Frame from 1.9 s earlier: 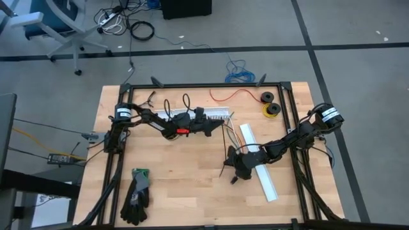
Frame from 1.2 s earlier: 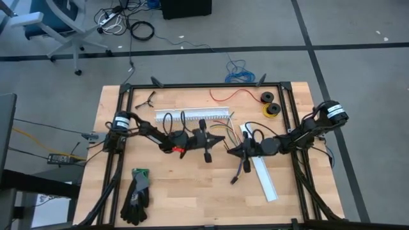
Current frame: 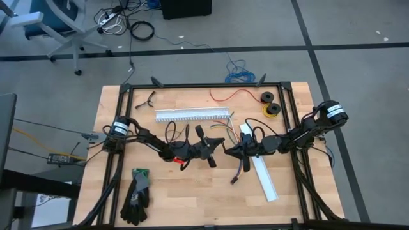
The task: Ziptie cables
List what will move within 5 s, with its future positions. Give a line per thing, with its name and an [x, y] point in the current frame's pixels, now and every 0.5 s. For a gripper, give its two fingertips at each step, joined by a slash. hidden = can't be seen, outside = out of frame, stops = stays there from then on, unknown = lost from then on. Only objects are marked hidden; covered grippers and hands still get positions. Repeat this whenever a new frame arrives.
black zip tie: [224, 147] [224, 147] [223, 147] [223, 147] [222, 147] [222, 145] [220, 145] [216, 146] [216, 152] [218, 157] [219, 156]
robot's left gripper: [224, 139]/[224, 139] [223, 138]/[223, 138] [223, 139]/[223, 139] [222, 139]/[222, 139] [222, 139]/[222, 139] [223, 141]/[223, 141] [225, 142]/[225, 142] [222, 141]/[222, 141] [219, 151]/[219, 151] [220, 153]/[220, 153] [221, 154]/[222, 154]
robot's right gripper: [225, 152]/[225, 152] [224, 152]/[224, 152] [224, 152]/[224, 152] [224, 153]/[224, 153] [224, 153]/[224, 153] [223, 147]/[223, 147] [221, 143]/[221, 143] [224, 150]/[223, 148] [222, 151]/[221, 147] [217, 153]/[216, 149] [215, 140]/[215, 140]

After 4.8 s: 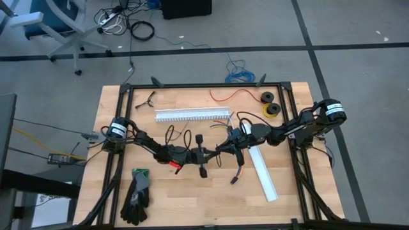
black zip tie: [219, 157] [219, 154] [208, 147] [199, 142] [197, 140] [196, 139] [202, 146] [206, 152] [207, 154] [208, 151] [209, 151]
multicolored wire bundle: [236, 146] [236, 146] [236, 146] [236, 146] [236, 146] [236, 146] [236, 146] [235, 143] [232, 141] [227, 140] [225, 141]
robot's left gripper: [220, 153]/[220, 153] [221, 155]/[221, 155] [214, 151]/[214, 151] [201, 143]/[202, 144] [200, 142]/[200, 143] [199, 138]/[199, 139] [205, 148]/[205, 148] [211, 156]/[211, 156] [210, 157]/[210, 157] [212, 152]/[212, 152] [213, 151]/[213, 152]
robot's right gripper: [216, 149]/[216, 148] [215, 139]/[215, 139] [215, 139]/[214, 135] [219, 134]/[219, 130] [246, 131]/[246, 129] [250, 155]/[249, 152] [244, 171]/[241, 167] [240, 171]/[237, 167] [225, 157]/[225, 156] [217, 157]/[217, 157] [218, 161]/[216, 157]

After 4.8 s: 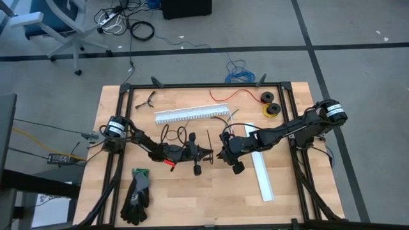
robot's left gripper: [213, 151]/[213, 151] [211, 153]/[211, 153] [209, 155]/[209, 155] [209, 154]/[209, 155] [209, 155]/[209, 155] [209, 154]/[209, 155] [209, 152]/[210, 156] [206, 154]/[208, 158] [203, 165]/[204, 170] stops
robot's right gripper: [217, 158]/[217, 157] [218, 161]/[216, 156] [213, 148]/[213, 145] [208, 143]/[207, 141] [207, 147]/[206, 145] [207, 146]/[207, 146] stops

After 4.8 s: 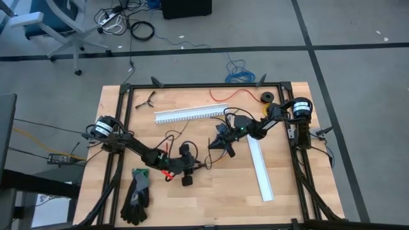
black zip tie: [208, 157] [208, 157] [208, 157] [209, 157] [209, 157] [209, 157] [209, 157] [208, 157] [208, 158] [213, 144] [215, 140]
multicolored wire bundle: [223, 144] [223, 144] [223, 144] [223, 145] [222, 145] [222, 145] [222, 146] [221, 146] [213, 149] [206, 152] [202, 154]
robot's left gripper: [201, 163]/[201, 167] [201, 161]/[202, 167] [202, 165]/[202, 166] [199, 168]/[199, 168] [201, 165]/[201, 168] [201, 163]/[202, 171] [202, 165]/[203, 171] [202, 170]/[202, 171] [189, 170]/[189, 171] [175, 174]/[175, 176] [170, 175]/[170, 176]
robot's right gripper: [208, 148]/[208, 148] [209, 148]/[209, 148] [209, 148]/[209, 148] [209, 149]/[209, 149] [209, 149]/[209, 149] [209, 149]/[209, 149] [209, 149]/[209, 149] [209, 149]/[209, 149] [211, 149]/[211, 149] [216, 142]/[216, 142] [221, 133]/[221, 133]

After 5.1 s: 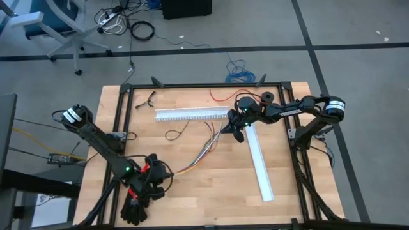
black zip tie: [215, 139] [215, 141] [215, 141] [215, 141] [213, 142] [211, 143] [210, 144] [208, 146] stops
robot's left gripper: [169, 175]/[169, 177] [170, 170]/[172, 178] [180, 159]/[184, 166] [194, 147]/[198, 154] [198, 143]/[203, 149] [198, 141]/[203, 147] [200, 141]/[204, 147] stops
robot's right gripper: [221, 132]/[221, 132] [220, 136]/[220, 136] [222, 135]/[222, 135] [221, 130]/[221, 130] [215, 134]/[215, 134] [215, 142]/[215, 142] [214, 142]/[214, 142] [213, 143]/[213, 143] [212, 143]/[212, 142] [209, 145]/[208, 143] [205, 148]/[204, 146]

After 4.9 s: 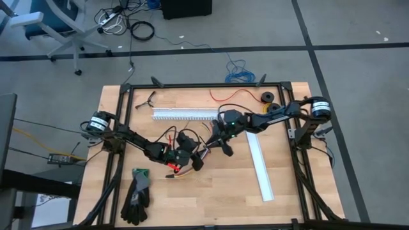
robot's left gripper: [201, 143]/[206, 149] [202, 142]/[207, 149] [207, 144]/[211, 149] [207, 142]/[211, 148] [208, 143]/[210, 145] [208, 144]/[209, 145] [208, 145]/[209, 146] [210, 145]/[210, 146] stops
robot's right gripper: [207, 148]/[206, 145] [202, 145]/[202, 145] [202, 145]/[202, 145] [202, 146]/[202, 146] [202, 146]/[202, 146] [199, 141]/[199, 141] [198, 129]/[198, 129] [212, 132]/[212, 132] [213, 133]/[213, 133] [208, 145]/[208, 140] [207, 146]/[206, 142]

